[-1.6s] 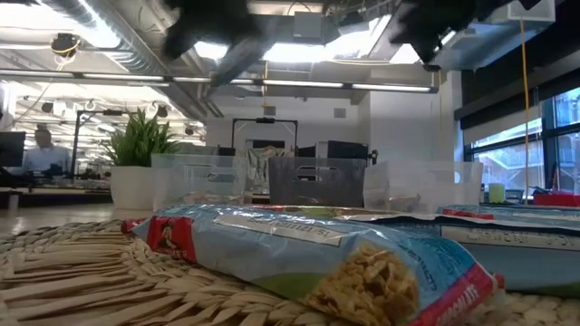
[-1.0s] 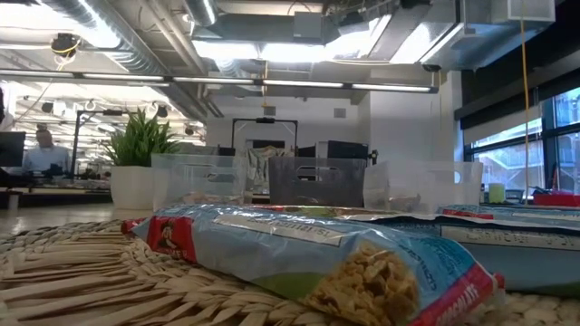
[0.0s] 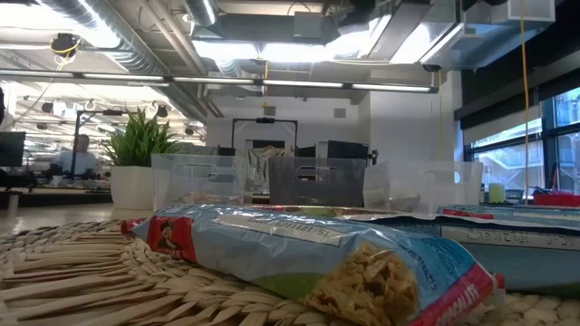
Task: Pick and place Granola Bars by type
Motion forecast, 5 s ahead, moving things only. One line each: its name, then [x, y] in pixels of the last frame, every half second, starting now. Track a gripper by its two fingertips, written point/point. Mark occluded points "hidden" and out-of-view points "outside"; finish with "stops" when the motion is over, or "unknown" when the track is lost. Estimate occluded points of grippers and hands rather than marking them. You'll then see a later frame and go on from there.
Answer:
dark-wrapped granola bar: hidden hidden hidden hidden [397, 139] [417, 191] [417, 203] stops
robot's left gripper: outside outside outside [291, 2]/outside [285, 13]/outside [280, 21]/[287, 12] [277, 32]/[285, 25] [277, 33]/[285, 27] [282, 29]/[289, 20] [281, 33]/[288, 18] [277, 39]/[285, 24]
robot's right gripper: outside outside outside [349, 55]/[352, 67] [394, 146]/[405, 151] [413, 203]/[425, 205] [413, 212]/[429, 213] [409, 174]/[435, 180] [381, 65]/[393, 86] [438, 36]/[428, 70] [525, 163]/[516, 185]

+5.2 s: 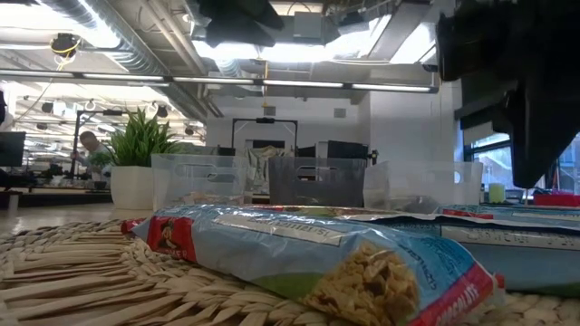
blue and red granola bar: [518, 217] [518, 216] [520, 217] [526, 214] [471, 179] [374, 127] [331, 124] [325, 154] [318, 184] [315, 198] [315, 198]
blue and orange granola bar: [497, 254] [497, 254] [492, 254] [486, 255] stops
blue and red chocolate chip granola bar: [315, 261] [315, 261] [309, 261] [300, 261] stops
robot's left gripper: [275, 43]/[282, 29] [268, 53]/[275, 39] [266, 55]/[274, 41] [261, 60]/[269, 48] [254, 67]/[260, 56] [244, 61]/[248, 51] [246, 60]/[248, 52] [246, 59]/[247, 53] [246, 59]/[247, 53] [250, 55]/[251, 48] [281, 13]/outside
robot's right gripper: [538, 164]/[525, 188] [526, 213]/[515, 221] [527, 237]/[518, 238] [539, 239]/[533, 240] [458, 119]/[460, 132] [328, 83]/[334, 92] [319, 143]/[327, 148] [314, 184]/[323, 187] [313, 185]/[322, 189] [307, 150]/[323, 160] [328, 53]/[338, 68]

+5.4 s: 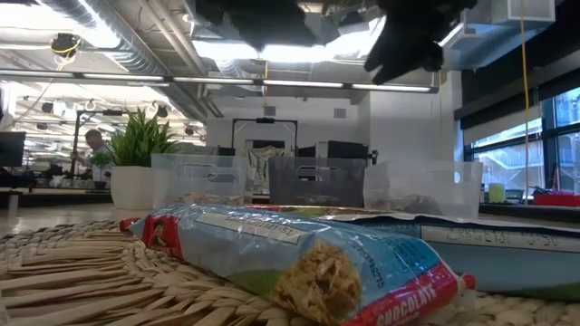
blue and red granola bar: [324, 216] [324, 216] [324, 216] [330, 216] [351, 197] [341, 85] [314, 105] [310, 181] [306, 188] stops
robot's left gripper: [314, 40]/[303, 20] [305, 166]/[291, 168] [293, 192]/[276, 192] [284, 228]/[270, 237] [283, 226]/[276, 229] [315, 84]/[319, 77] [305, 112]/[313, 107] [305, 168]/[313, 165] [305, 168]/[314, 164] [309, 148]/[323, 141] [345, 37]/[353, 16]
robot's right gripper: [368, 71]/[376, 84] [387, 62]/[391, 78] [388, 61]/[393, 78] [388, 61]/[393, 78] [388, 61]/[393, 78] [395, 66]/[402, 81] [404, 42]/[415, 56] [403, 45]/[414, 59] [403, 45]/[414, 59] [405, 45]/[415, 59] [411, 6]/[411, 28]

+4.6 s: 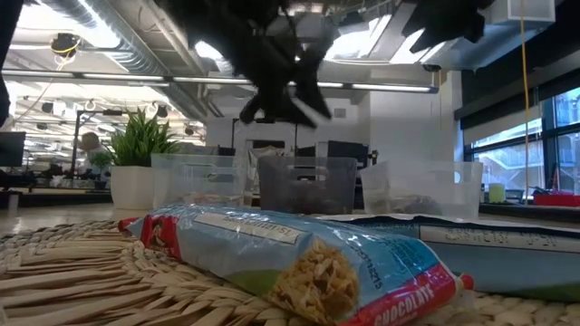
blue and orange granola bar: [480, 255] [480, 255] [480, 255] [480, 255] [480, 255] [480, 255] [480, 255] [480, 255] [472, 229] [428, 123] [310, 79]
blue and red chocolate chip granola bar: [295, 261] [295, 261] [295, 261] [295, 261] [295, 261] [294, 261] [292, 260] [287, 260] [276, 259] stops
robot's left gripper: [317, 127]/[330, 119] [347, 24]/outside outside outside outside [419, 31]/outside [408, 187]/[402, 190] [380, 245]/[367, 267] [377, 252]/[368, 261] [358, 138]/[355, 131] [279, 81]/[280, 76]
robot's right gripper: [406, 37]/[412, 53] [412, 5]/[412, 28] outside/[403, 29] [409, 7]/[402, 41] [410, 10]/[402, 43] [428, 49]/[429, 76] [437, 66]/[443, 90] [434, 63]/[441, 87] [434, 63]/[441, 88] [442, 65]/[447, 90] [453, 54]/[461, 75]

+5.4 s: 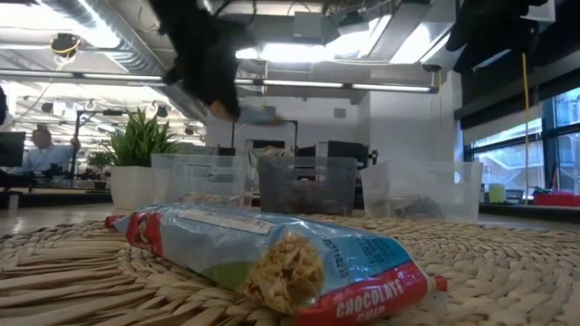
blue and orange granola bar: [246, 115] [210, 166] [208, 170] [208, 190] [208, 190] [208, 190] [208, 190] hidden hidden hidden hidden
blue and red chocolate chip granola bar: [276, 259] [276, 259] [276, 259] [276, 259] [276, 259] [276, 259] [278, 258] [281, 257] [279, 252] [273, 246] [259, 216]
robot's left gripper: [230, 116]/[238, 114] [201, 165]/[211, 164] [201, 168]/[212, 167] [208, 164]/[224, 161] [228, 72]/[240, 59] [173, 54]/[179, 34] [148, 73]/[149, 53] stops
robot's right gripper: [452, 52]/[458, 73] [452, 52]/[458, 73] [451, 51]/[457, 72] [445, 41]/[451, 65] outside outside [182, 8]/[243, 66] [199, 189]/[261, 193] [204, 241]/[264, 228] [214, 248]/[264, 235] [223, 215]/[243, 213]

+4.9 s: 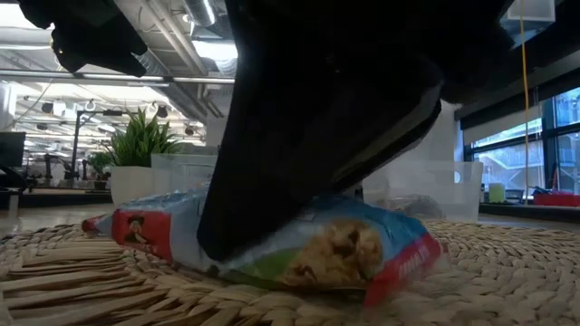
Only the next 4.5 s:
blue and red chocolate chip granola bar: [268, 241] [282, 55] [329, 19] [328, 60] [314, 110] [300, 160] [303, 172] [308, 176] [307, 185] [307, 185]
robot's left gripper: [145, 73]/[145, 53] [133, 77]/[130, 53] [129, 75]/[122, 49] [144, 68]/[142, 44] [161, 68]/[164, 48] [164, 73]/[168, 54] [166, 72]/[170, 53] [168, 70]/[173, 52] [162, 74]/[164, 54] [189, 12]/outside
robot's right gripper: [231, 238]/[252, 233] [248, 39]/[262, 48] [326, 25]/[333, 27] [330, 124]/[336, 122] [311, 151]/[317, 149] [298, 178]/[304, 178] [299, 164]/[304, 166] [300, 172]/[306, 174] [301, 152]/[313, 157] [355, 58]/[356, 76]

